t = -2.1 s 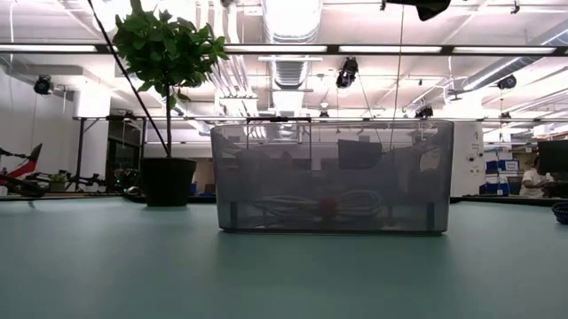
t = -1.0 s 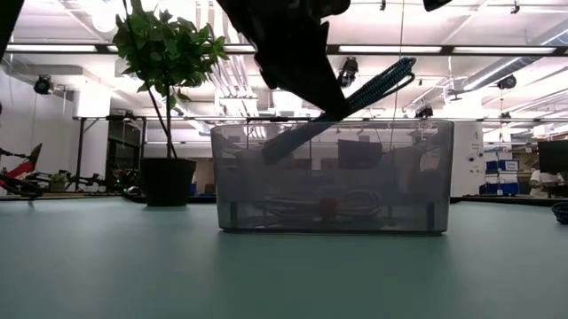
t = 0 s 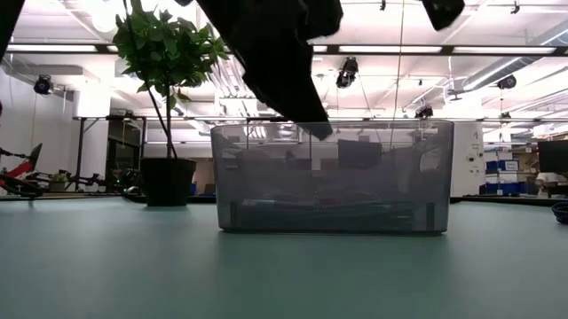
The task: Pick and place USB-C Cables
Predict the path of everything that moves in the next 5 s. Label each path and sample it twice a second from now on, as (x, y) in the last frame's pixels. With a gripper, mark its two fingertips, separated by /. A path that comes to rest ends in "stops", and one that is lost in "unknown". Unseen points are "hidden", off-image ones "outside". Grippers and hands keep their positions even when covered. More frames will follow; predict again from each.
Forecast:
dark blue braided cable bundle: (562, 213) (562, 213) (562, 213) (562, 213) (561, 213) (559, 213) (556, 213) (523, 139) (453, 32) (428, 4) (400, 28)
robot's left gripper: (318, 124)/(319, 122) (281, 3)/outside outside outside outside outside outside outside outside outside outside
robot's right gripper: outside (480, 27)/(482, 35) outside outside outside outside outside (520, 151)/(522, 152) (412, 10)/(413, 11) outside (355, 22)/(355, 23)

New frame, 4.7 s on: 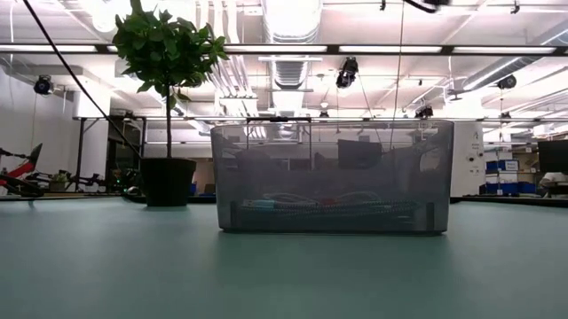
dark blue braided cable bundle: (424, 3) (388, 40) (353, 74) (320, 104) (325, 130) (326, 162) (326, 194) (327, 215) stops
robot's right gripper: outside (347, 41)/(347, 43) (300, 87)/(301, 88) (296, 111)/(296, 112) (306, 134)/(307, 135) (304, 157)/(304, 157) (305, 158)/(305, 158) (303, 158)/(304, 158) (308, 98)/(307, 100) (315, 2)/(314, 7) outside

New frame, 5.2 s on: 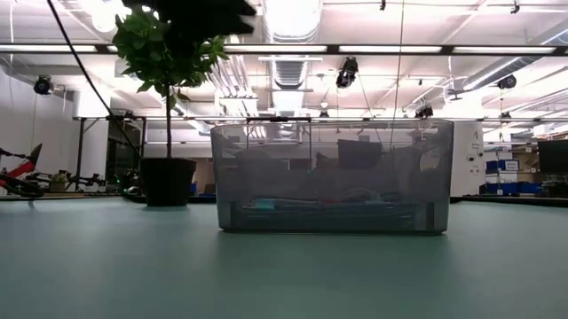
robot's left gripper: (250, 25)/(251, 13) (259, 35)/(262, 26) outside (272, 67)/(276, 64) (284, 122)/(283, 125) (284, 149)/(285, 152) (286, 173)/(287, 176) (288, 177)/(289, 180) (282, 184)/(285, 187) (275, 196)/(277, 198) (273, 198)/(273, 198)
robot's right gripper: outside outside/(324, 1) (377, 22)/(374, 26) (387, 7)/(384, 12) (388, 10)/(385, 15) (389, 15)/(386, 19) (383, 8)/(381, 14) (387, 27)/(385, 32) stops

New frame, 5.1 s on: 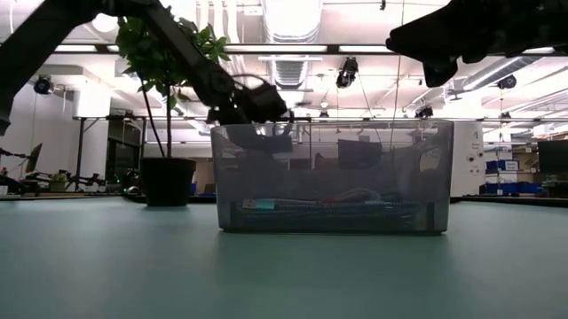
dark green cable bundle: hidden (295, 84) (272, 4) (265, 2) (264, 3) (271, 3) (301, 2) (309, 4) (312, 4) (319, 6) (327, 9)
robot's left gripper: (272, 192)/(272, 192) (299, 76)/(299, 76) outside outside outside outside outside outside outside outside outside
robot's right gripper: (388, 28)/(385, 33) (391, 33)/(388, 38) (375, 18)/(372, 23) outside outside outside outside outside outside outside outside

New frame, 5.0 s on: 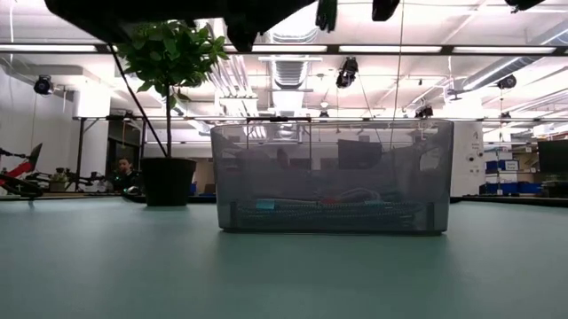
dark green cable bundle: (327, 9) (353, 11) (389, 12) (359, 31) (349, 83) (338, 135) (332, 151) (331, 183) (330, 215) stops
robot's left gripper: outside (261, 2)/outside (242, 4)/outside (232, 6)/outside (228, 6)/outside (217, 3)/outside (217, 4)/outside (217, 4)/outside (217, 4)/outside outside outside
robot's right gripper: outside outside (344, 3)/(345, 5) (329, 43)/(329, 45) (318, 96)/(318, 98) (310, 146)/(311, 147) (309, 163)/(309, 164) (305, 168)/(305, 170) (302, 130)/(300, 141) (287, 33)/(285, 42) (341, 7)/(339, 10)

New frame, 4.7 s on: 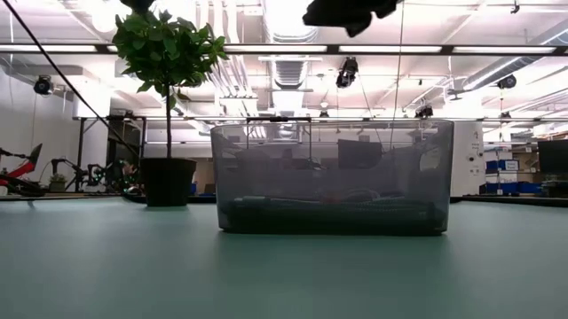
robot's left gripper: outside outside (133, 8)/(133, 8) (129, 1)/(129, 1) (132, 45)/(132, 45) (134, 57)/(134, 57) (136, 63)/(136, 63) stops
robot's right gripper: (305, 7)/(303, 13) (360, 12)/(359, 13) (399, 11)/(399, 11) (420, 17)/(420, 17) (442, 11)/(442, 11) (452, 36)/(452, 36) (444, 69)/(444, 69) stops

